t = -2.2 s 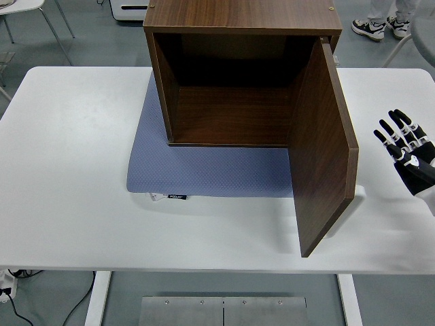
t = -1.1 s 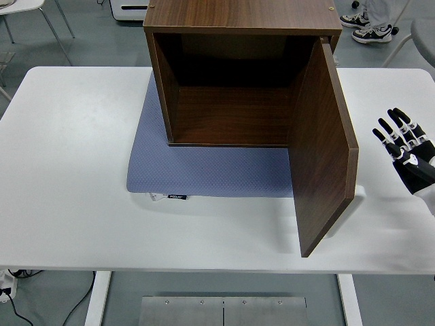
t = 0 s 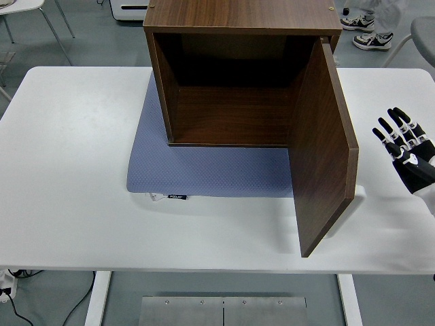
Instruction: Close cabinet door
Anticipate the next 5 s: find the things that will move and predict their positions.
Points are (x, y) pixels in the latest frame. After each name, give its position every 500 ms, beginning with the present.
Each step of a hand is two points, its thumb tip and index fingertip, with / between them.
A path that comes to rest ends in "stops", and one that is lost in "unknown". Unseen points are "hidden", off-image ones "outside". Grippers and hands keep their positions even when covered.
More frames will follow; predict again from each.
wooden cabinet door with white handle: (322, 144) (322, 144) (322, 144) (322, 144) (322, 144) (322, 144) (322, 144) (319, 144) (309, 143) (288, 140) (273, 134)
black and white robot hand: (386, 143)/(394, 108) (382, 144)/(389, 107) (377, 152)/(382, 110) (378, 172)/(377, 123) (379, 200)/(373, 147) (375, 228)/(370, 174) (359, 251)/(362, 199) (340, 254)/(344, 198) (318, 255)/(316, 196) (296, 252)/(279, 190) (278, 243)/(258, 180)

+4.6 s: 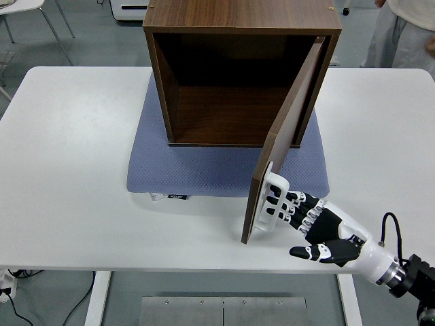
wooden cabinet door with white handle: (282, 139) (271, 132) (260, 126) (251, 120) (246, 115) (244, 112) (243, 108) (241, 103) (240, 99) (240, 95) (240, 91)
black and white robot hand: (290, 252)/(271, 187) (275, 241)/(255, 178) (259, 230)/(239, 170) (244, 220)/(226, 166) (229, 208)/(214, 155) (231, 197)/(220, 148) (232, 186)/(220, 137) (233, 170)/(220, 122) (224, 167)/(212, 118) (219, 155)/(207, 106) (221, 132)/(213, 85)

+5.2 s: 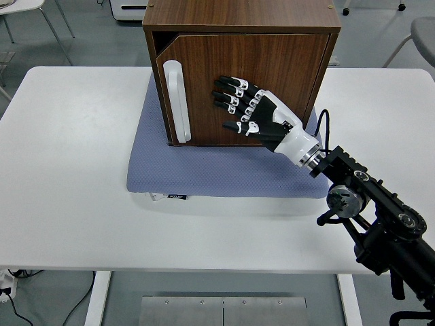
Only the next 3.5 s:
black and white robot hand: (223, 125)/(219, 78) (224, 118)/(220, 69) (236, 150)/(221, 93) (288, 154)/(277, 98) (332, 147)/(329, 95) (359, 143)/(363, 96) (374, 133)/(381, 91) (381, 124)/(390, 84)

